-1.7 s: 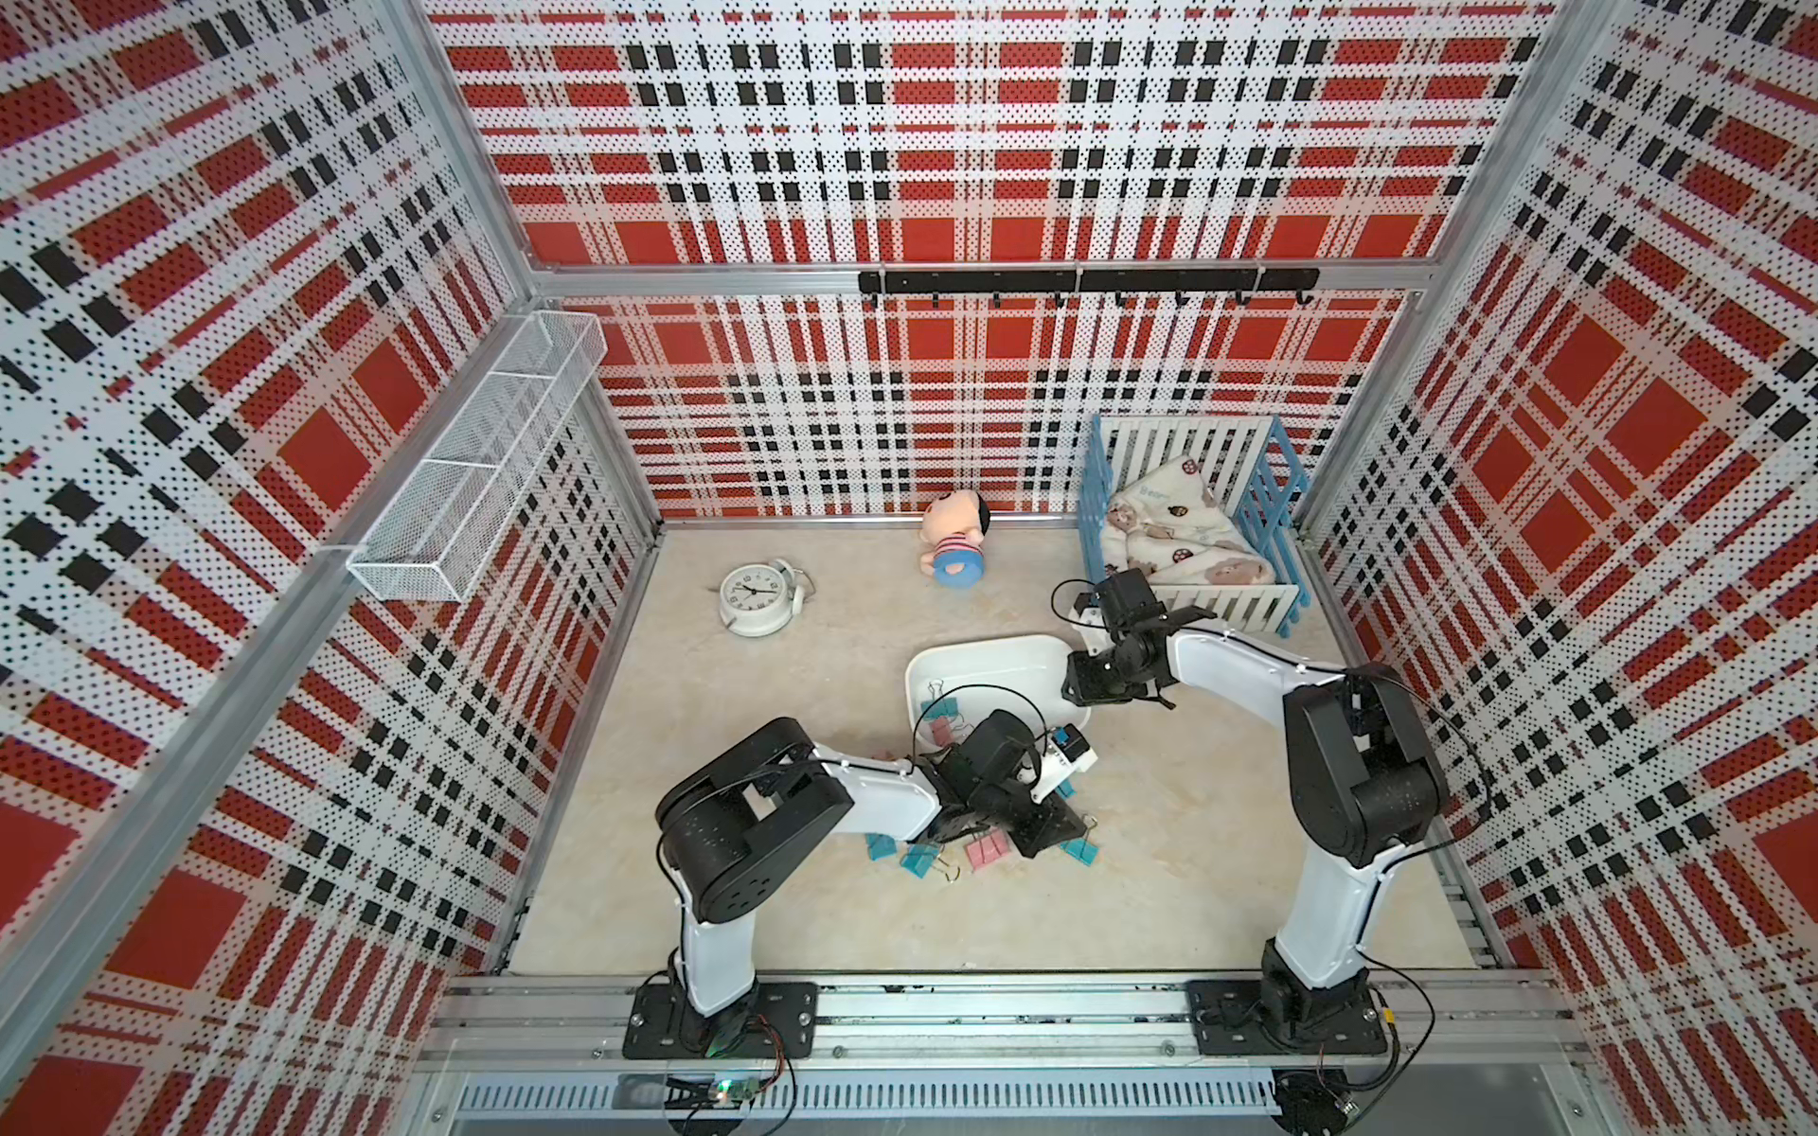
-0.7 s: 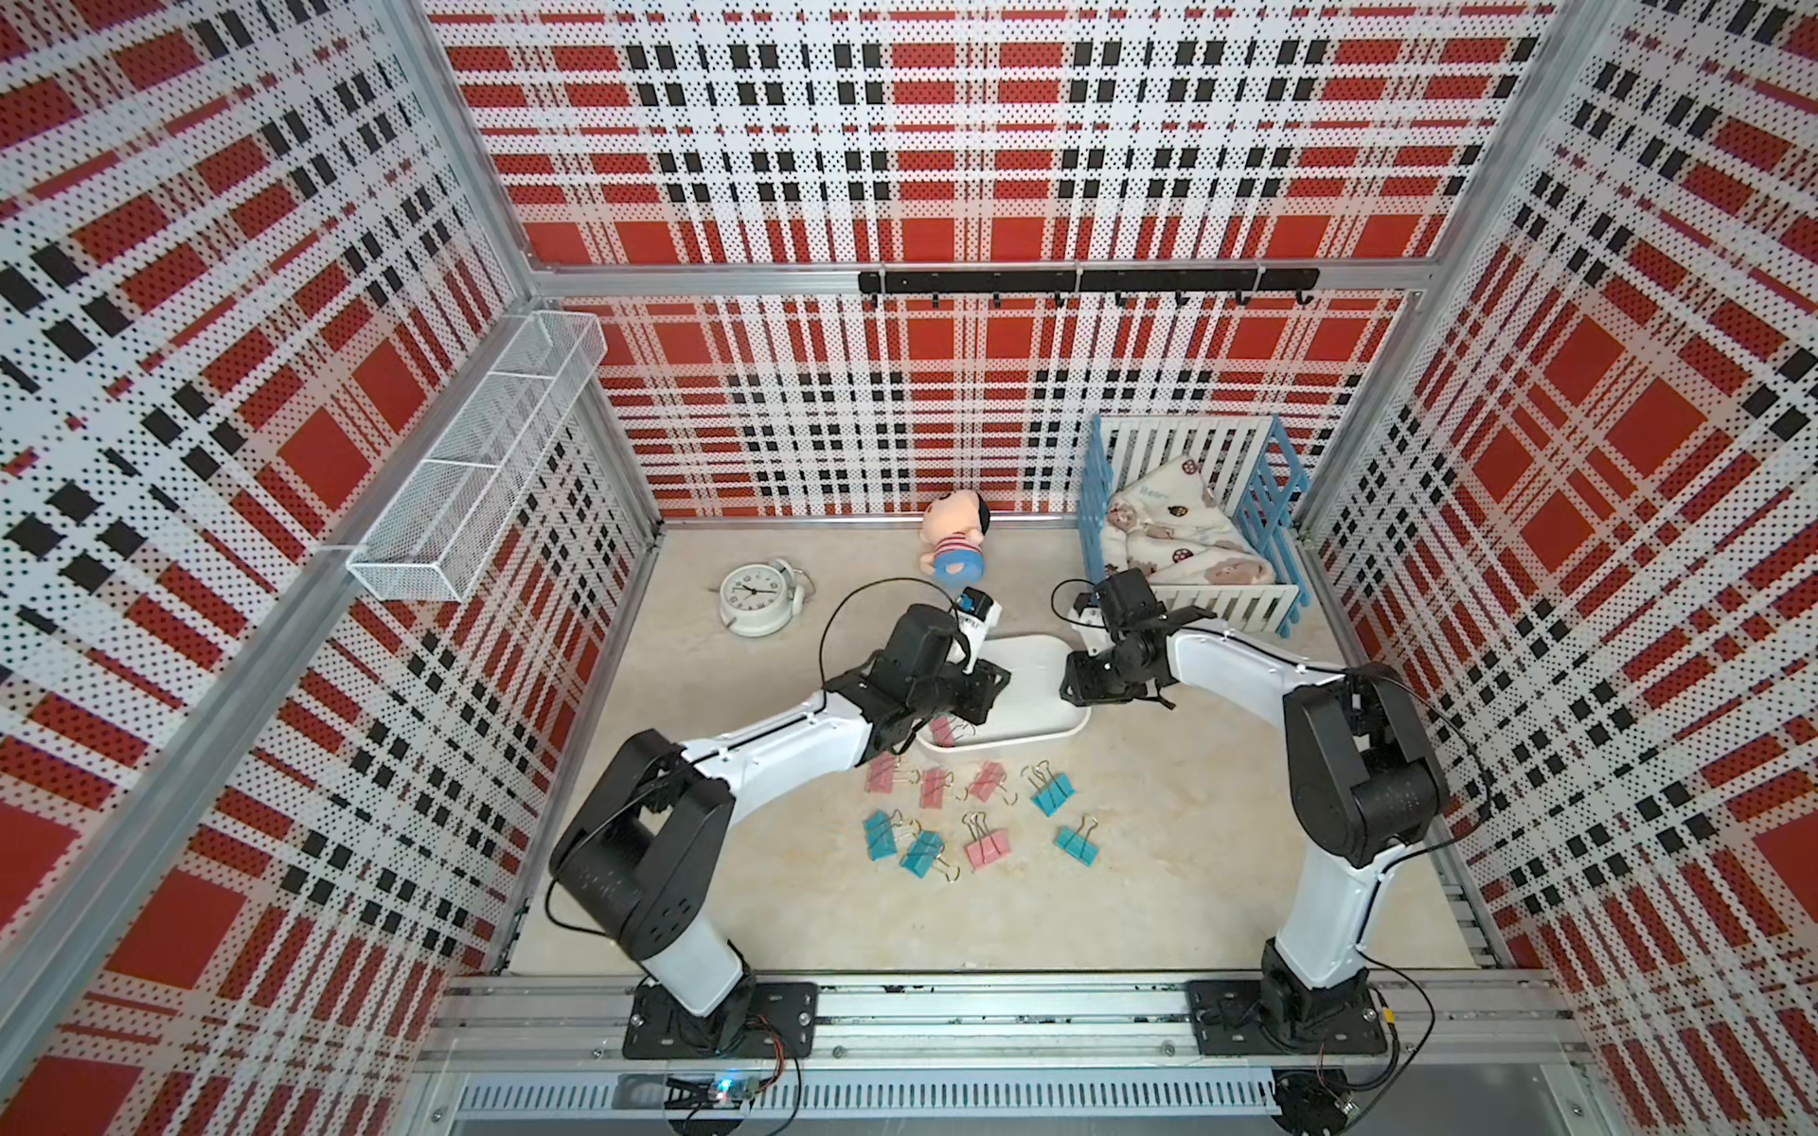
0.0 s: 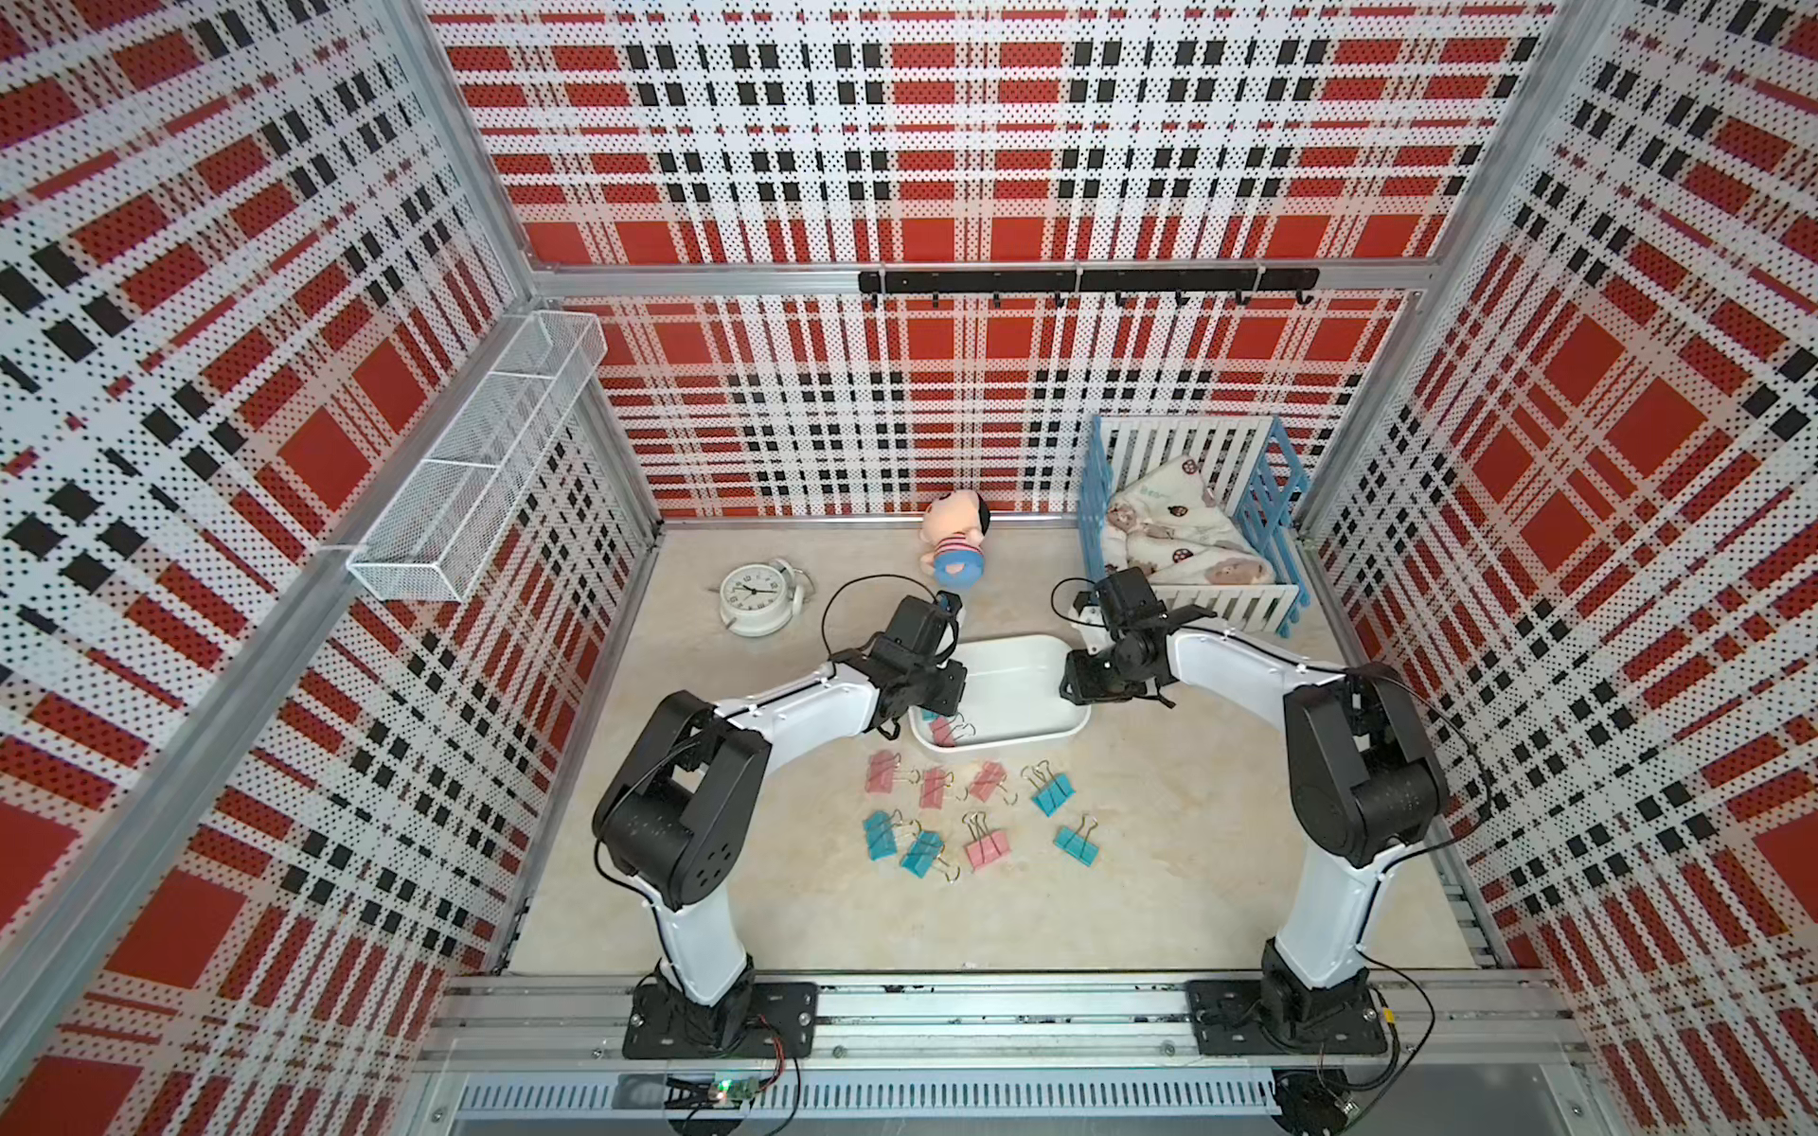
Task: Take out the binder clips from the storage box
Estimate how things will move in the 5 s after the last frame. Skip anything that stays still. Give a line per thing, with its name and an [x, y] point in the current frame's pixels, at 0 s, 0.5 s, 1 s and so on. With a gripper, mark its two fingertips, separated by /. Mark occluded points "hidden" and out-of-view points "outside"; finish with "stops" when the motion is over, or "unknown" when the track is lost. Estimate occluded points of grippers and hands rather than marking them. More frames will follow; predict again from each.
robot's left gripper: [941, 676]/[959, 682] [966, 702]/[985, 710] [960, 709]/[979, 717] [958, 713]/[976, 721] [957, 717]/[969, 722] [959, 711]/[962, 713] [974, 685]/[977, 686] [1031, 755]/[1033, 758] [1049, 802]/[1051, 805] [1041, 815]/[1043, 817] [1041, 817]/[1044, 822]

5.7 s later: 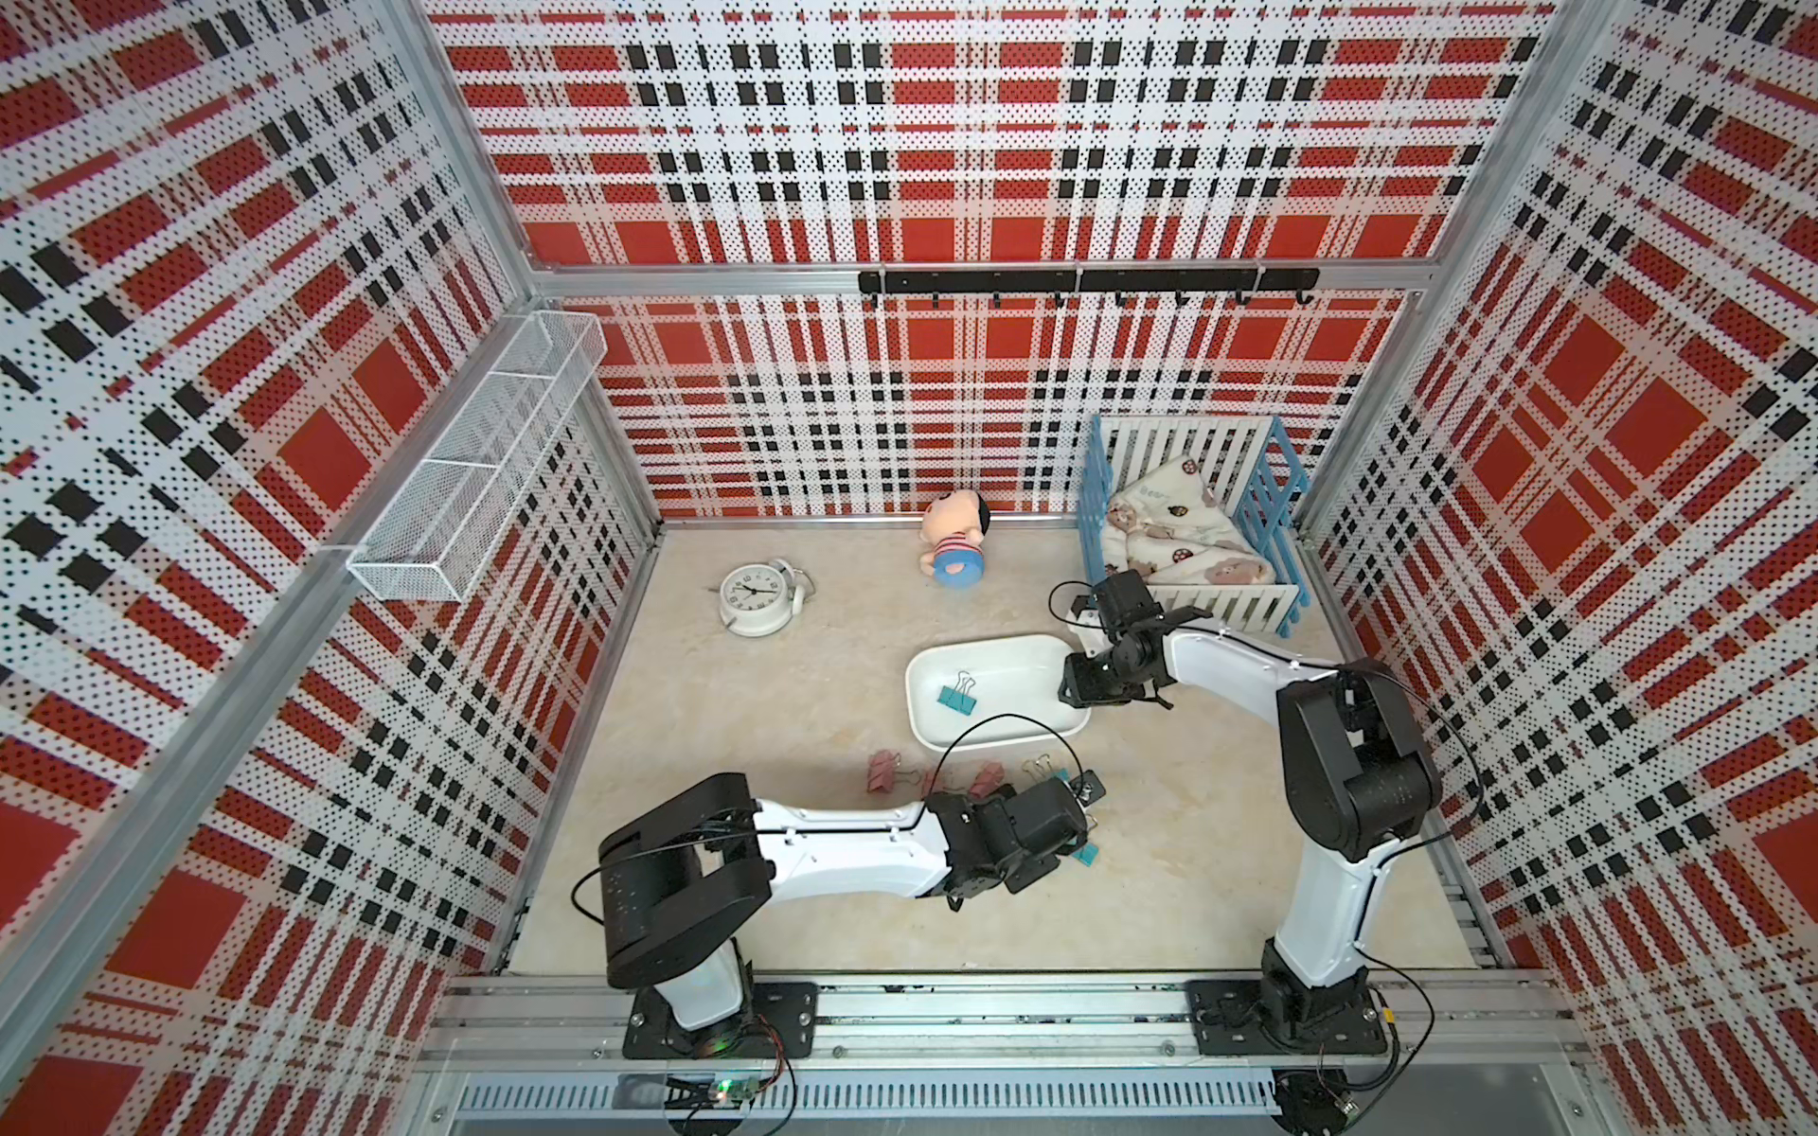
robot's left gripper: [1027, 816]/[1037, 832] [980, 704]/[1002, 722] [938, 661]/[960, 671] [954, 663]/[974, 671] [954, 674]/[975, 682] [963, 672]/[975, 677] [972, 663]/[984, 670] [982, 663]/[995, 671] [1030, 748]/[1041, 761] [1070, 832]/[1079, 849] [1064, 861]/[1072, 877]

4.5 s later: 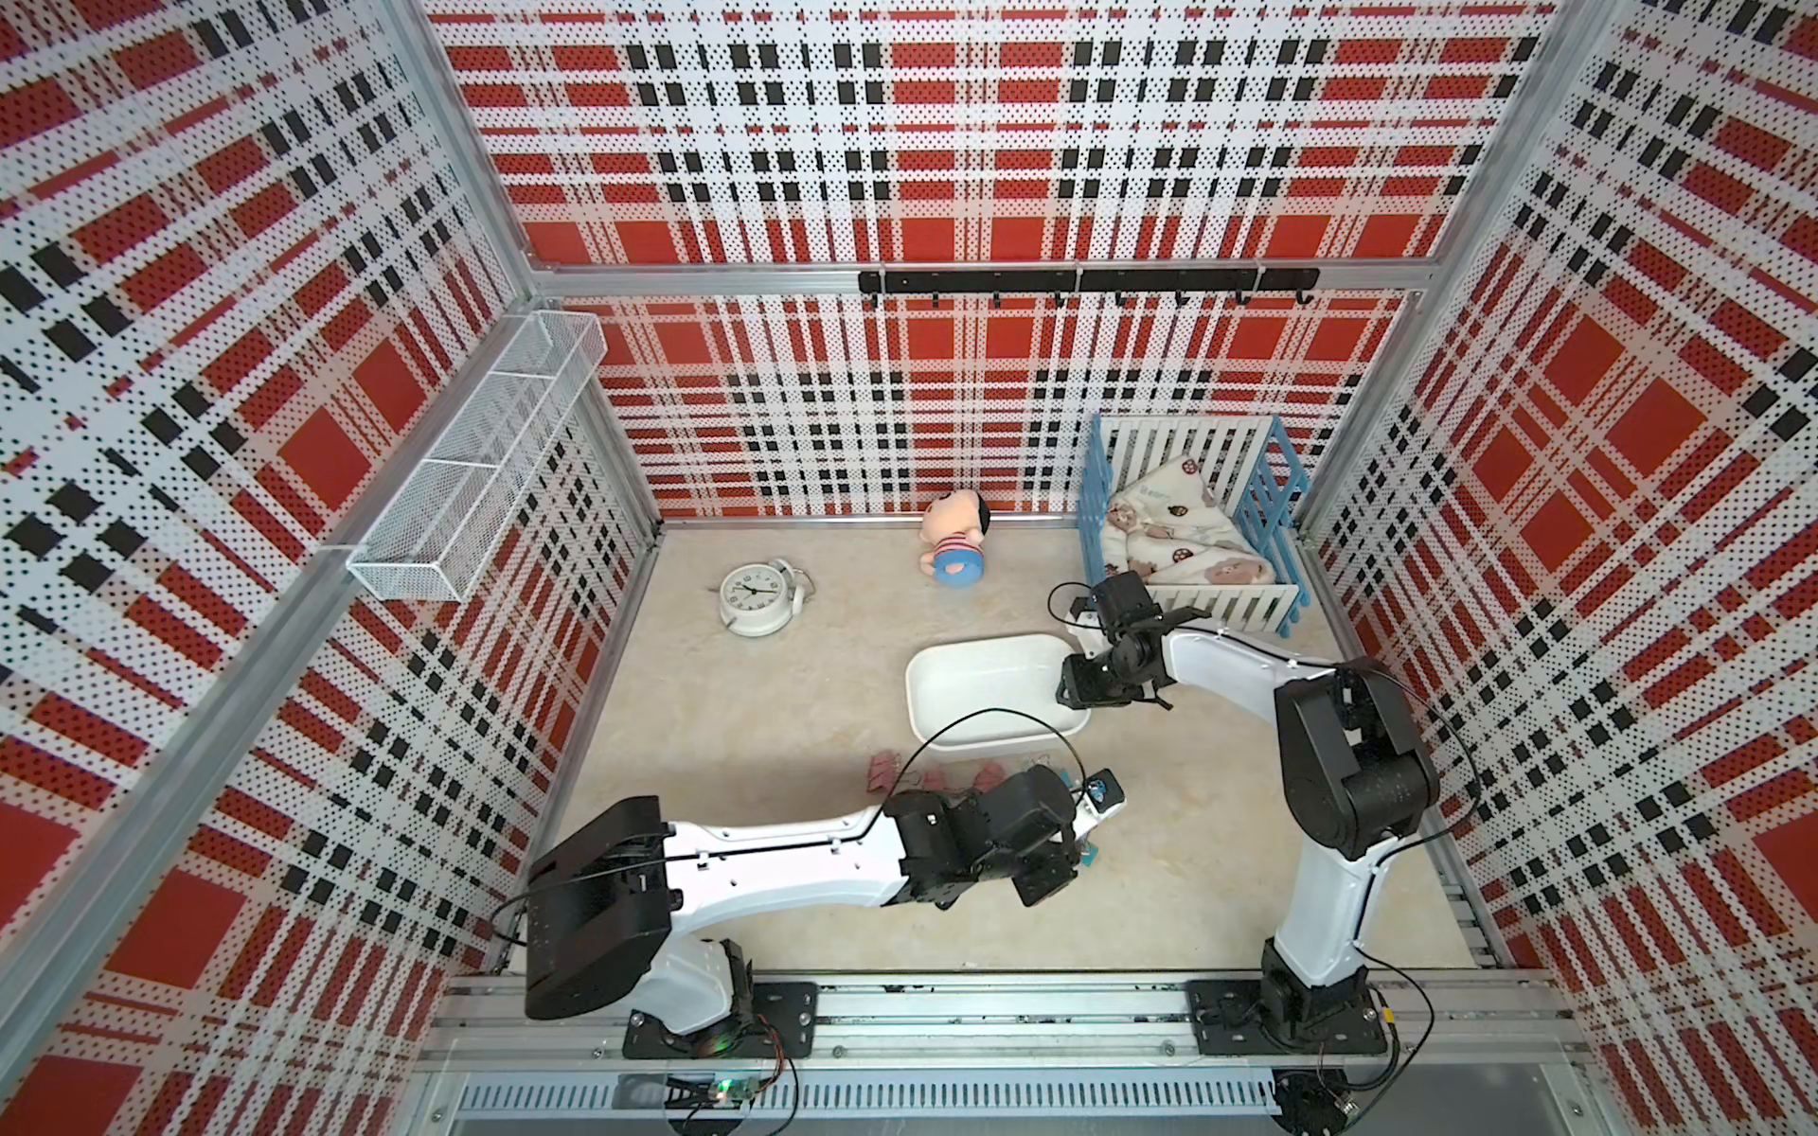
robot's left gripper: [1070, 832]/[1079, 849] [1064, 861]/[1072, 877] [1064, 867]/[1072, 883] [1063, 868]/[1073, 888] [1055, 871]/[1067, 895] [1040, 838]/[1077, 907] [996, 761]/[1048, 826] [839, 655]/[919, 677] [720, 671]/[801, 657] [689, 711]/[763, 687] [675, 695]/[747, 668]
robot's right gripper: [1059, 698]/[1082, 697] [1059, 698]/[1082, 697] [1059, 698]/[1082, 697] [1059, 698]/[1082, 697] [1060, 698]/[1084, 697] [1060, 700]/[1088, 698] [1064, 678]/[1094, 675] [1069, 666]/[1122, 658] [1131, 650]/[1203, 647] [1187, 681]/[1262, 683] [1181, 665]/[1255, 667]

